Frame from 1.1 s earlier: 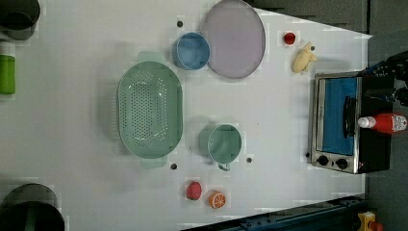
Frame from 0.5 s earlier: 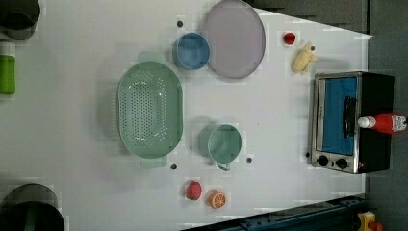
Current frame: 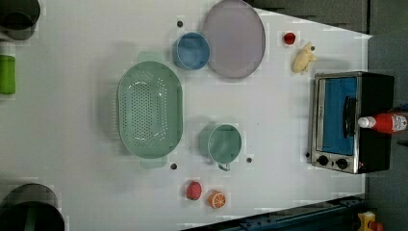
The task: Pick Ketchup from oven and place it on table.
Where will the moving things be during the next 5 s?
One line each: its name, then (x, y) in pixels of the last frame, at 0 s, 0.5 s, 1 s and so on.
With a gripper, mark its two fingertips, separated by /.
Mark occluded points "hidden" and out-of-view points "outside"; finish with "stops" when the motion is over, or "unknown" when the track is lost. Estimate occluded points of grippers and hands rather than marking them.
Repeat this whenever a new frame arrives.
red ketchup bottle: (384, 123) (384, 123) (384, 123) (384, 123) (383, 125) (406, 120) (399, 109) (338, 94) (291, 112) (270, 120) (264, 117)
black robot gripper: outside outside (402, 114)/(401, 141) outside (389, 112)/(388, 140) outside outside (304, 81)/(325, 101) (279, 105)/(298, 121) (266, 106)/(282, 123) (295, 89)/(309, 112)

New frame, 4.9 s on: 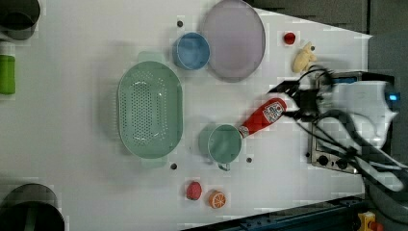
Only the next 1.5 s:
black robot gripper: (268, 93)/(282, 114) (383, 76)/(394, 109) (377, 90)/(393, 120) (386, 81)/(401, 113)

